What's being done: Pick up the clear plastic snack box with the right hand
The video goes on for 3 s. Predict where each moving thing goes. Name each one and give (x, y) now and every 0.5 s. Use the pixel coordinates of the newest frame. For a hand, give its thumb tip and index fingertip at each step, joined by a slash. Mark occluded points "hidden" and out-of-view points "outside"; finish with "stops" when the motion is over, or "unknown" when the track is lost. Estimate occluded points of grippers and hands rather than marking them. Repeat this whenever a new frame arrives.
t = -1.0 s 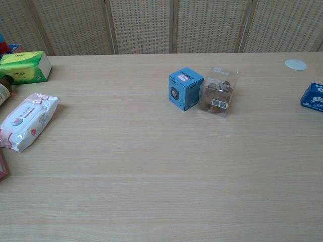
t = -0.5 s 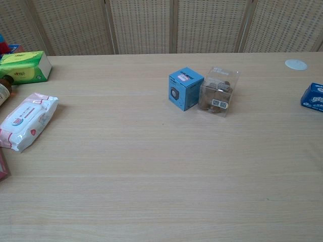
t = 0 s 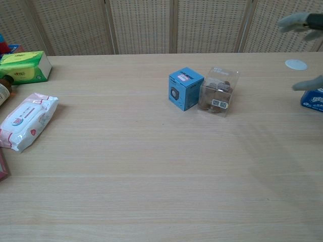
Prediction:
clear plastic snack box: (218, 92) (218, 92) (218, 92) (218, 92) (218, 92) (224, 91) (223, 53)
five-fingered robot hand: (293, 88)/(278, 24) (235, 89)/(225, 43) (213, 96)/(210, 57) (206, 96)/(206, 58) (203, 93)/(206, 54) (210, 90)/(212, 55) (208, 55)/(211, 12)

